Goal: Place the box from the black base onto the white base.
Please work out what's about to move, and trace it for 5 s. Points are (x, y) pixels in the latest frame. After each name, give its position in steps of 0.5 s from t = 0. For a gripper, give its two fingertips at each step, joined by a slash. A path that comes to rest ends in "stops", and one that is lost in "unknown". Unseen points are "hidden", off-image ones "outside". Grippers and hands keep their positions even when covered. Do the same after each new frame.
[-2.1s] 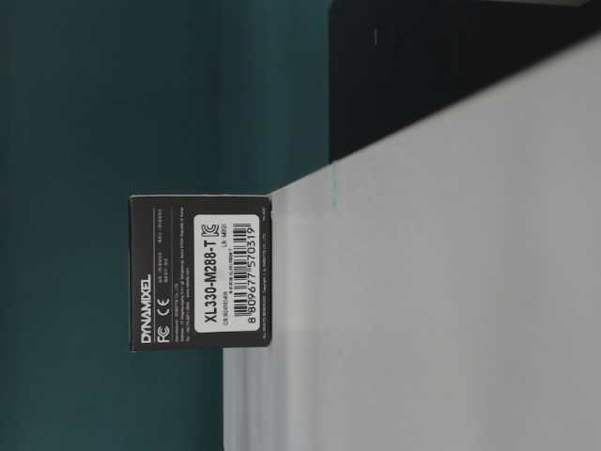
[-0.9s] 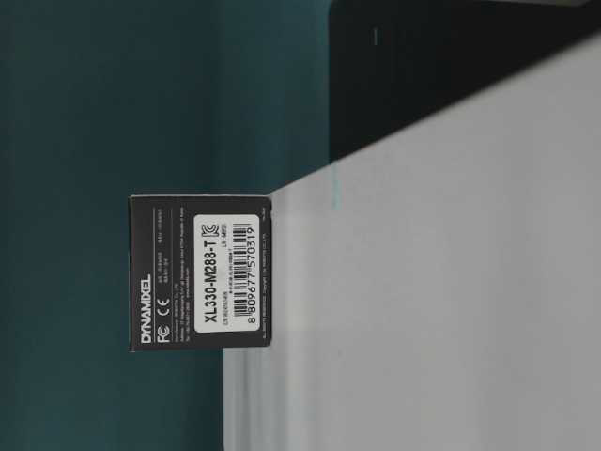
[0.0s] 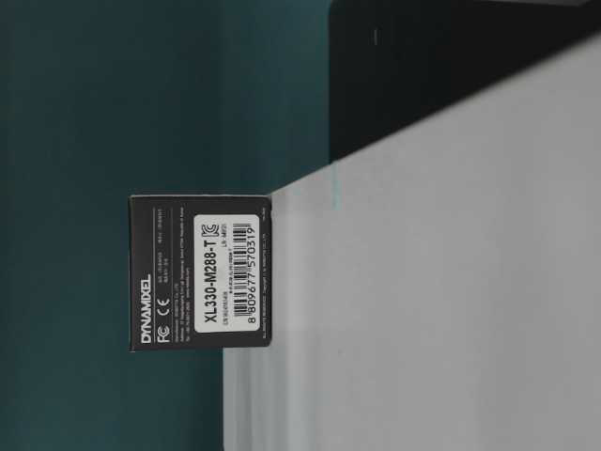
black Dynamixel box: (545, 2) (545, 2) (543, 3) (539, 4) (535, 6) (533, 8) (533, 8) (492, 5) (262, 5) (70, 94) (86, 235)
black gripper: outside outside outside outside outside outside outside outside outside (122, 88)/(142, 126) (159, 259)/(169, 245)

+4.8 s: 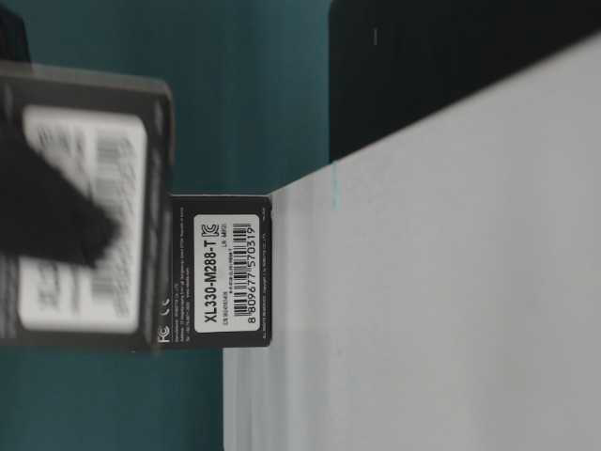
black Dynamixel box: (52, 209) (150, 285) (192, 286) (208, 294) stops
black gripper: (118, 235)/(141, 230) (235, 304)/(222, 272) (278, 300)/(251, 271) (301, 311)/(266, 278) (270, 337)/(238, 278) (235, 355)/(207, 272) outside outside outside outside outside

